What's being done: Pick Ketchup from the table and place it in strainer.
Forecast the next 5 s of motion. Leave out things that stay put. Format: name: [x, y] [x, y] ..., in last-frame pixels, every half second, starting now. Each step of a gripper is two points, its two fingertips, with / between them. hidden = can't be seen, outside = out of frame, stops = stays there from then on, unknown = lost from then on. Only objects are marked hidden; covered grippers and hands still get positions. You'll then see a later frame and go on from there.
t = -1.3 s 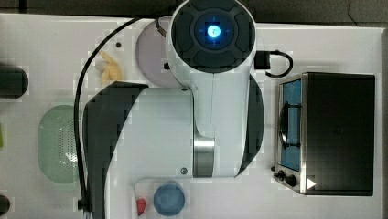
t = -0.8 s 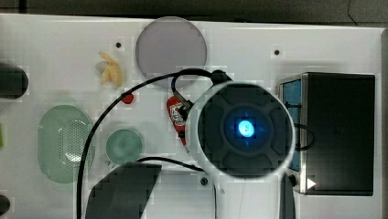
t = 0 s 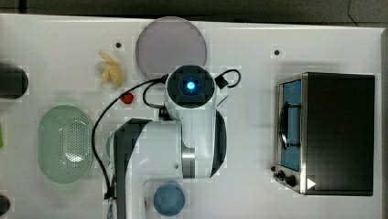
red ketchup bottle: hidden hidden hidden [181, 122] [181, 120] hidden hidden [80, 135] [64, 141] [71, 142] [73, 143]
gripper: [206, 121]/[174, 117] [199, 114]/[171, 119] [194, 119]/[169, 124] [195, 121]/[172, 126] [192, 121]/[175, 125] [195, 122]/[176, 126] [159, 95]/[134, 102] [86, 134]/[62, 137] [66, 149]/[44, 149] [80, 144]/[53, 144] [82, 133]/[52, 127]

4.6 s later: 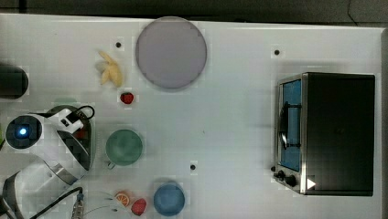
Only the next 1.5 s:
gripper: [80, 144]/[52, 143] [81, 129]/[50, 123] [116, 108]/[80, 87] [210, 117]/[185, 82]

